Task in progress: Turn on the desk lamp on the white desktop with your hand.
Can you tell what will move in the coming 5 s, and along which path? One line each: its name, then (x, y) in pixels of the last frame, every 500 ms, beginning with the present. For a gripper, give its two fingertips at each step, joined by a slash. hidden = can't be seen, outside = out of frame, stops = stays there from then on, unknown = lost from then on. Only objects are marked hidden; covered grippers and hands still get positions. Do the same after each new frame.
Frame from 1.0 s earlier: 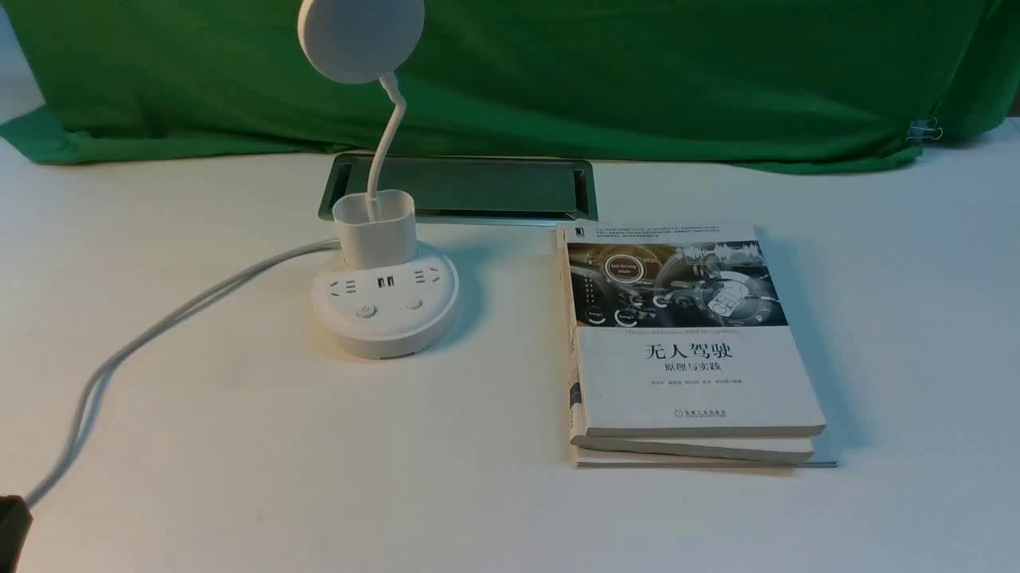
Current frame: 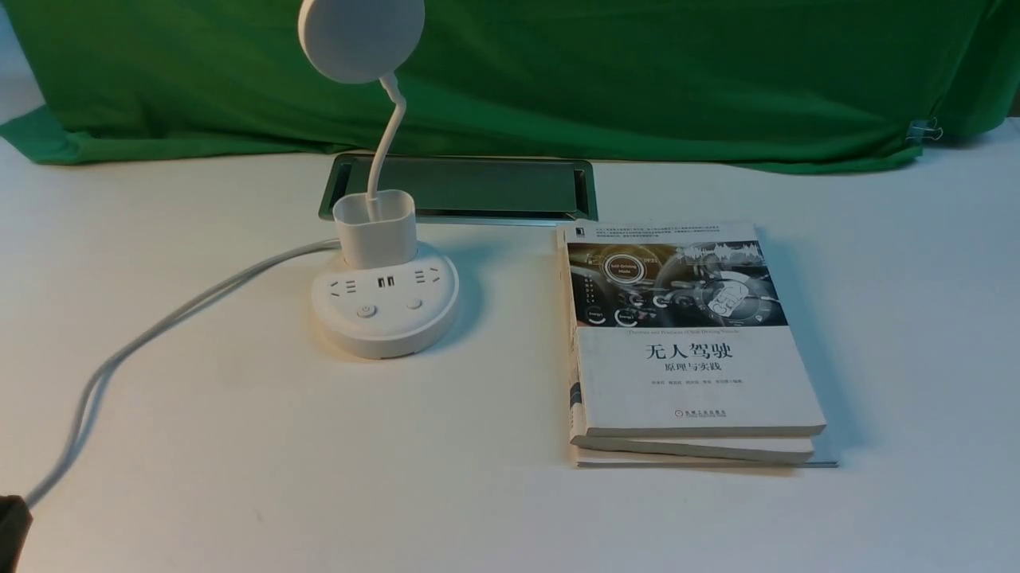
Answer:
robot's left gripper: (6, 505)/(10, 505) (6, 505)/(10, 505) outside outside (165, 285)/(168, 283) (380, 287)/(382, 287) (429, 287)/(431, 287) (433, 296)/(435, 296) (445, 291)/(447, 291) (440, 299)/(442, 299) (444, 290)/(447, 291)

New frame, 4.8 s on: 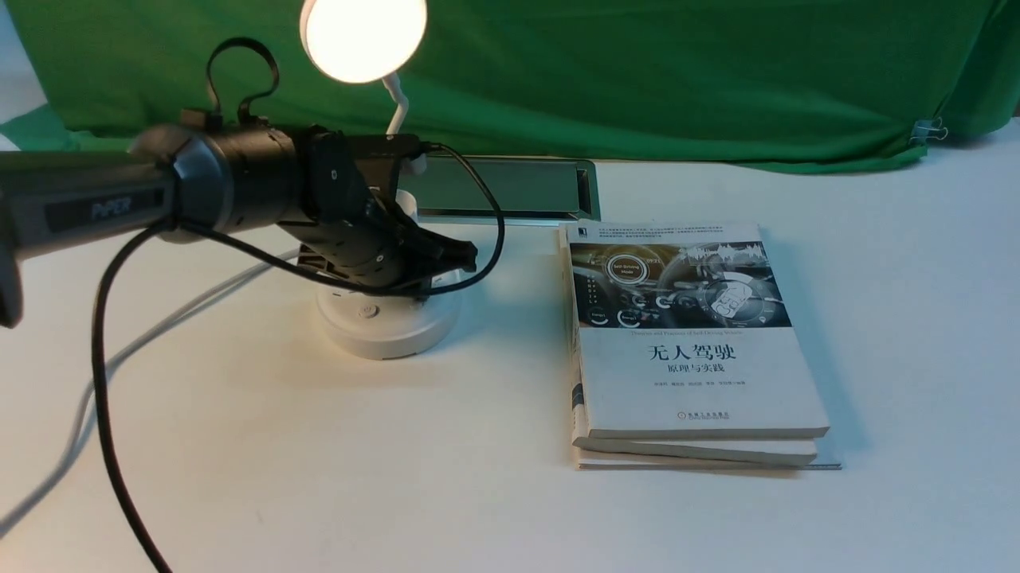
robot's left gripper: (443, 299)/(445, 299) (450, 271)/(452, 271) (462, 383)/(464, 383) (435, 314)/(438, 314) (309, 378)/(312, 380) (285, 385)/(288, 387) (87, 488)/(90, 489) (43, 529)/(47, 530) (24, 527)/(28, 527) (21, 526)/(25, 527) (17, 519)/(21, 520)

